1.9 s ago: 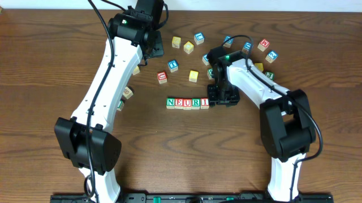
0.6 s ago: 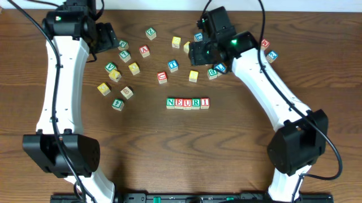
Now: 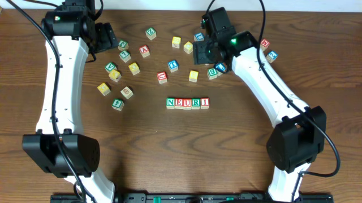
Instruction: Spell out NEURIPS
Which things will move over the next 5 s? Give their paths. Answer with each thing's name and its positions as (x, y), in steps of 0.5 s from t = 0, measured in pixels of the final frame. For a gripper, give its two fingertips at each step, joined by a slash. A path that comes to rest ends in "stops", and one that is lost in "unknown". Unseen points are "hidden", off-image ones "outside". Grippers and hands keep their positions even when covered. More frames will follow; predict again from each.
blue P block: hidden (208, 59) (208, 59) (208, 59) (208, 59) (208, 59) (208, 60) (209, 61) (218, 62) (225, 78) (226, 96)
robot's right gripper: (196, 54)/(214, 53) (198, 35)/(214, 37) (196, 44)/(212, 50) (198, 50)/(211, 56) (203, 53)/(214, 58) (203, 57)/(213, 62) (205, 57)/(213, 58) (208, 58)/(212, 58) (213, 51)/(219, 51) (223, 73)/(229, 74) (221, 95)/(226, 95)

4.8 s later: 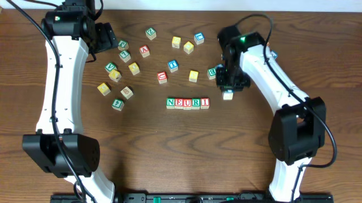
blue P block: (227, 94) (223, 98) (218, 101) (217, 102) stops
yellow S block: (193, 76) (193, 76) (193, 76) (193, 76) (193, 76) (194, 77) (195, 77) (200, 76) (223, 83) (227, 95) (225, 97)
robot's right gripper: (224, 90)/(230, 91) (214, 100)/(220, 100) (213, 99)/(220, 99) (211, 88)/(220, 88) (197, 64)/(208, 64) (189, 70)/(202, 71) (193, 74)/(199, 74) (198, 73)/(203, 73) (227, 80)/(233, 81) (225, 92)/(230, 92) (223, 96)/(228, 96)

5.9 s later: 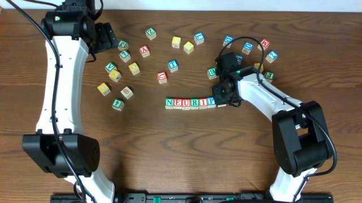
robot's right gripper: (217, 99)/(227, 98) (218, 101)/(227, 100) (217, 102)/(228, 100) (220, 96)/(232, 95) (236, 108)/(241, 108) (229, 110)/(235, 110) (226, 106)/(232, 106) (229, 109)/(233, 109) (231, 98)/(235, 98) stops

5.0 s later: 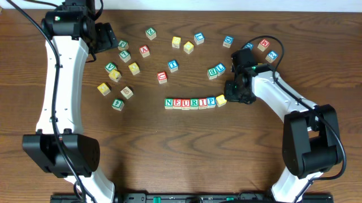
robot's left gripper: (76, 51)/(106, 43) (76, 51)/(106, 43) (76, 51)/(106, 43) (76, 51)/(106, 43) (76, 51)/(106, 43) (76, 51)/(106, 43) (76, 51)/(106, 43) (76, 51)/(106, 43) (76, 51)/(106, 43) (76, 51)/(106, 43) (40, 35)/(76, 20)
robot's right gripper: (230, 97)/(235, 97) (227, 99)/(232, 99) (224, 100)/(229, 100) (228, 92)/(238, 93) (244, 74)/(276, 77) (266, 78)/(303, 81) (293, 82)/(331, 88) (279, 110)/(310, 116) (275, 113)/(307, 118) stops

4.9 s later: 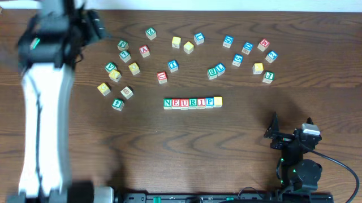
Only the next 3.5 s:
robot's left gripper: (57, 36)/(90, 24) (45, 91)/(81, 81) (68, 120)/(99, 113) stops

